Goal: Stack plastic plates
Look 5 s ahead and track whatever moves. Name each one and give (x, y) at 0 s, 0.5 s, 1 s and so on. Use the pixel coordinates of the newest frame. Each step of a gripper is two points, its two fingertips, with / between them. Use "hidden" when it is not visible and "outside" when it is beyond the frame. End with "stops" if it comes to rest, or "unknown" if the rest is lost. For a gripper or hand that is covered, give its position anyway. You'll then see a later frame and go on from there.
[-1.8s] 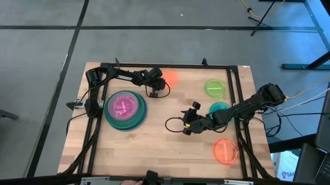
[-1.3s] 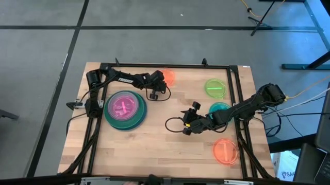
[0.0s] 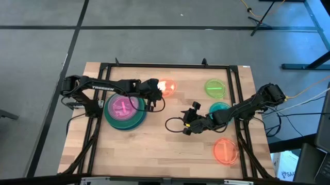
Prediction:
orange translucent plastic plate: (166, 88) (156, 92) (146, 96) (132, 102) (123, 105) stops
robot's left gripper: (161, 97)/(161, 97) (154, 103)/(154, 103) (144, 107)/(144, 107) (129, 110)/(129, 110) (124, 116)/(124, 116) (124, 115)/(125, 116) (134, 118)/(134, 122) (150, 127)/(149, 131) (151, 124)/(151, 129) (151, 123)/(151, 128) (152, 121)/(152, 126)
robot's right gripper: (179, 117)/(181, 112) (181, 118)/(182, 113) (181, 120)/(183, 115) (181, 120)/(183, 115) (181, 120)/(183, 115) (181, 121)/(183, 116) (181, 121)/(183, 116) (182, 127)/(183, 121) (206, 127)/(208, 123) (213, 122)/(216, 119) (213, 120)/(213, 120)

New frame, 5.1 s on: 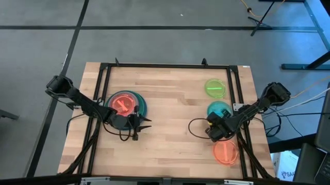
teal translucent plastic plate: (219, 112) (199, 116) (186, 122) (178, 126) (177, 125) (177, 125) (177, 125) (172, 121) (159, 114) (143, 107) (125, 105)
robot's left gripper: (152, 121)/(152, 126) (152, 122)/(152, 127) (152, 122)/(152, 127) (152, 122)/(152, 127) (156, 129)/(155, 133) (169, 134)/(167, 137) (170, 131)/(169, 133) (169, 131)/(169, 131) (160, 126)/(160, 127) (142, 118)/(142, 118) (127, 114)/(127, 114)
robot's right gripper: (212, 120)/(212, 120) (197, 126)/(197, 126) (187, 135)/(187, 135) (181, 138)/(181, 137) (180, 139)/(180, 134) (182, 138)/(181, 133) stops

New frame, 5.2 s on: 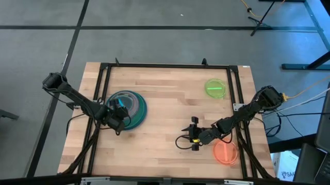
green translucent plastic plate: (215, 88) (215, 88) (215, 88) (215, 88) (215, 88) (215, 88) (207, 94) (194, 104) (180, 114) (176, 118) (174, 119)
robot's left gripper: (125, 113)/(125, 114) (125, 114)/(125, 117) (143, 121)/(143, 125) (156, 129)/(156, 133) (157, 129)/(157, 133) (157, 129)/(157, 132) (157, 129)/(157, 132) (157, 129)/(157, 132) (157, 129)/(157, 132) (157, 128)/(157, 132) (159, 126)/(158, 130)
robot's right gripper: (182, 136)/(182, 131) (182, 136)/(182, 131) (185, 131)/(186, 126) (193, 110)/(196, 106) (206, 97)/(209, 94) (208, 96)/(211, 93) (207, 96)/(208, 96) (194, 105)/(194, 105) (183, 123)/(183, 123) (179, 129)/(179, 129) (178, 132)/(178, 128)

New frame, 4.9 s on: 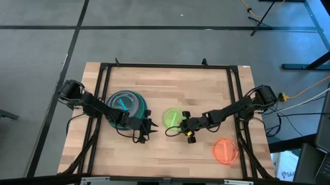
green translucent plastic plate: (174, 119) (174, 119) (174, 119) (156, 113) (139, 106) (128, 103) (123, 103) stops
orange translucent plastic plate: (225, 152) (225, 152) (225, 152) (225, 152) (225, 152) (225, 152) (225, 152) (225, 152) (225, 152) (212, 152) (189, 142)
robot's left gripper: (159, 127)/(158, 131) (164, 129)/(163, 132) (169, 126)/(167, 130) (166, 127)/(166, 127) (149, 117)/(149, 117) (128, 111)/(128, 111) (126, 113)/(127, 117) (138, 121)/(139, 125) (139, 121)/(139, 126) (140, 121)/(140, 126) (143, 121)/(143, 126)
robot's right gripper: (178, 132)/(178, 128) (178, 133)/(177, 128) (178, 133)/(177, 128) (180, 132)/(179, 127) (190, 138)/(189, 132) (192, 136)/(192, 131) (198, 135)/(199, 130) (214, 139)/(216, 133) (220, 143)/(222, 137) (217, 142)/(217, 140) (196, 132)/(196, 132)

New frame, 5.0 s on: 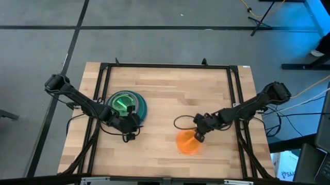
orange translucent plastic plate: (189, 142) (176, 136) (175, 136) (169, 129) (162, 121) (151, 115) (138, 110) (125, 104) (123, 103) stops
robot's left gripper: (143, 121)/(143, 126) (154, 129)/(152, 133) (164, 139)/(162, 143) (167, 141)/(166, 143) (160, 133)/(160, 133) (140, 115)/(140, 115) (126, 111)/(126, 111) (125, 115)/(126, 117) (132, 110)/(133, 114) (140, 111)/(140, 114) (135, 103)/(135, 104)
robot's right gripper: (196, 132)/(196, 132) (182, 126)/(183, 124) (180, 127)/(182, 121) (178, 122)/(180, 117) (187, 123)/(189, 117) (191, 126)/(192, 119) (191, 129)/(192, 122) (191, 129)/(192, 122) (189, 120)/(191, 114) (187, 109)/(188, 107) (195, 107)/(195, 107)

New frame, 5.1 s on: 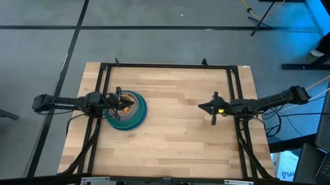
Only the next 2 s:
robot's right gripper: (197, 107)/(198, 106) (206, 105)/(206, 104) (206, 104)/(206, 104) (207, 114)/(207, 114) (207, 116)/(207, 115)

